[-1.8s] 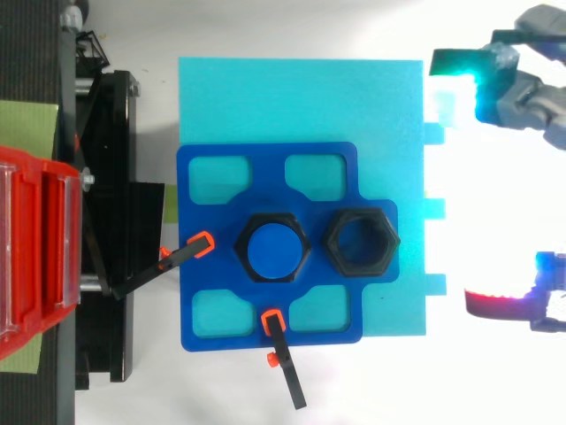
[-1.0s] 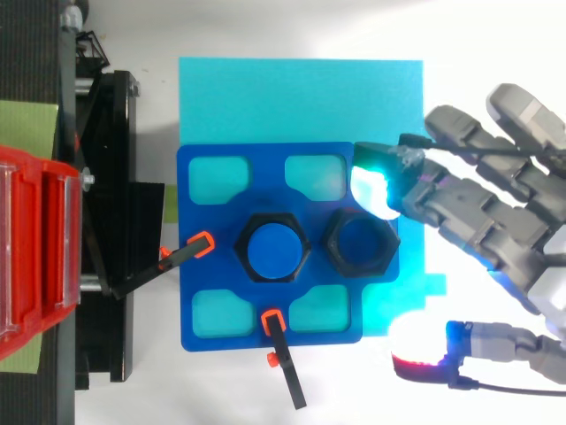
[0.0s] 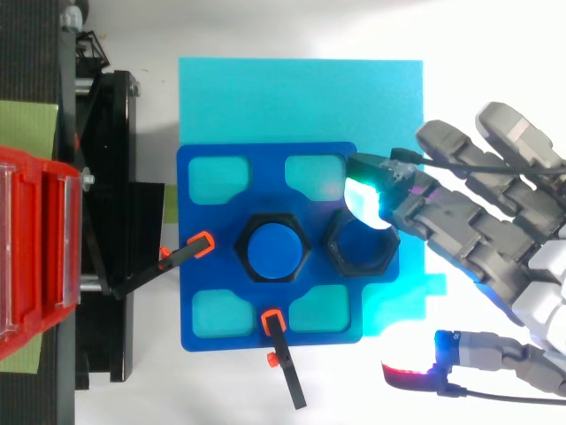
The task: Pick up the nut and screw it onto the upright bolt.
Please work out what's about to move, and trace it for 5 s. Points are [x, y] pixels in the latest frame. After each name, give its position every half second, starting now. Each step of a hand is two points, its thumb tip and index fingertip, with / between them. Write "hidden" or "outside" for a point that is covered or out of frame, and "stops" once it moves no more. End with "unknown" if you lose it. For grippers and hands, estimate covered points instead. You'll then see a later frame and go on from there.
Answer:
grey five-fingered robot hand: [392, 344]/[356, 204] [383, 336]/[350, 200] [373, 328]/[345, 196] [372, 316]/[351, 177] [370, 307]/[353, 169] [371, 299]/[356, 168] [373, 291]/[359, 169] [375, 284]/[361, 171] [377, 282]/[362, 172] [385, 277]/[370, 171] [390, 280]/[377, 176]

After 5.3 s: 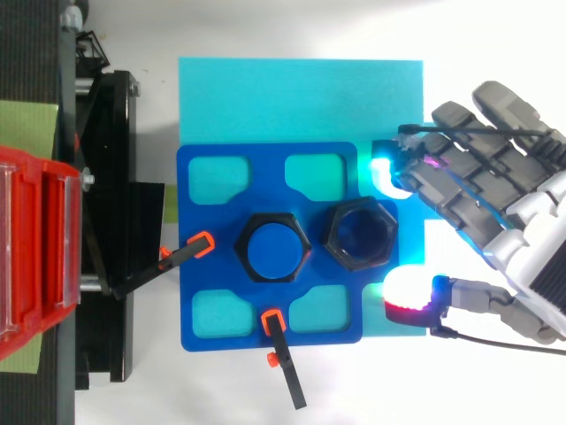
black hexagonal nut: [361, 234] [361, 234] [360, 234] [359, 234] [360, 234] [361, 234] [361, 235] [362, 236] [354, 242] [332, 242] [311, 242]
grey five-fingered robot hand: [393, 283]/[381, 180] [380, 294]/[360, 172] [359, 308]/[333, 182] [352, 310]/[324, 183] [360, 299]/[333, 179] [367, 289]/[342, 178] [370, 286]/[352, 184] [371, 285]/[360, 187] [362, 296]/[354, 191] [346, 306]/[330, 180] [330, 316]/[306, 169]

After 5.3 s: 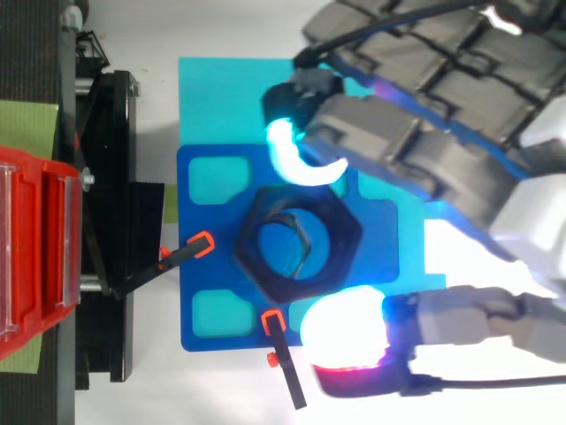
black hexagonal nut: [298, 243] [273, 243] [265, 249] [270, 261] [256, 273] [264, 263] [265, 265] [262, 272] [266, 265] [276, 248] [275, 248]
grey five-fingered robot hand: [320, 322]/[292, 162] [296, 314]/[263, 173] [288, 311]/[252, 185] [293, 320]/[256, 199] [280, 332]/[241, 212] [287, 321]/[250, 203] [289, 321]/[252, 203] [286, 327]/[249, 209] [290, 319]/[255, 202] [297, 303]/[270, 187] [299, 301]/[274, 185]

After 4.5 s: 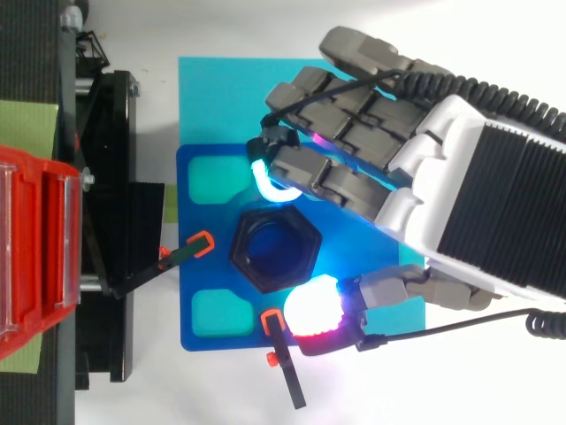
grey five-fingered robot hand: [297, 303]/[270, 187] [299, 301]/[274, 185] [301, 301]/[268, 176] [303, 299]/[247, 158] [302, 304]/[243, 152] [282, 352]/[211, 182] [262, 400]/[179, 211] [262, 418]/[183, 235] [268, 401]/[206, 236] [272, 374]/[223, 225] [275, 346]/[239, 214]

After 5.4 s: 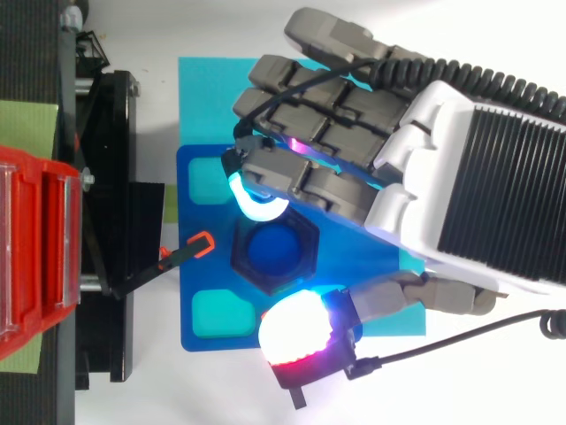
grey five-fingered robot hand: [277, 324]/[252, 205] [271, 332]/[231, 202] [266, 340]/[209, 200] [266, 345]/[201, 201] [273, 345]/[212, 208] [280, 346]/[223, 215] [286, 331]/[240, 211] [290, 294]/[269, 193] [291, 266]/[277, 162] [274, 301]/[214, 162] [268, 340]/[184, 192]

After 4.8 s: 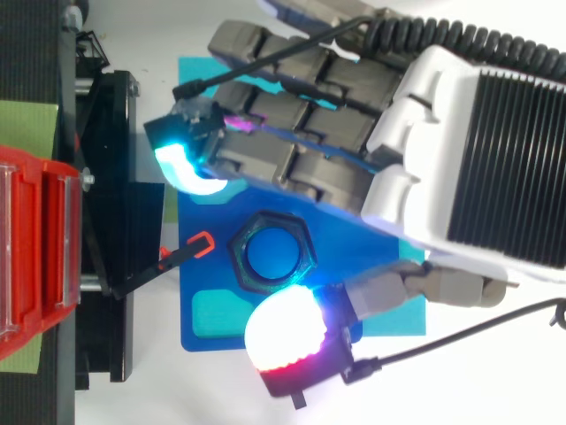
grey five-fingered robot hand: [264, 326]/[178, 174] [274, 362]/[193, 219] [290, 338]/[220, 209] [297, 326]/[242, 206] [295, 314]/[266, 204] [308, 261]/[316, 176] [306, 234]/[286, 116] [273, 285]/[219, 142] [282, 293]/[214, 167] [292, 287]/[220, 180] [291, 286]/[218, 182]

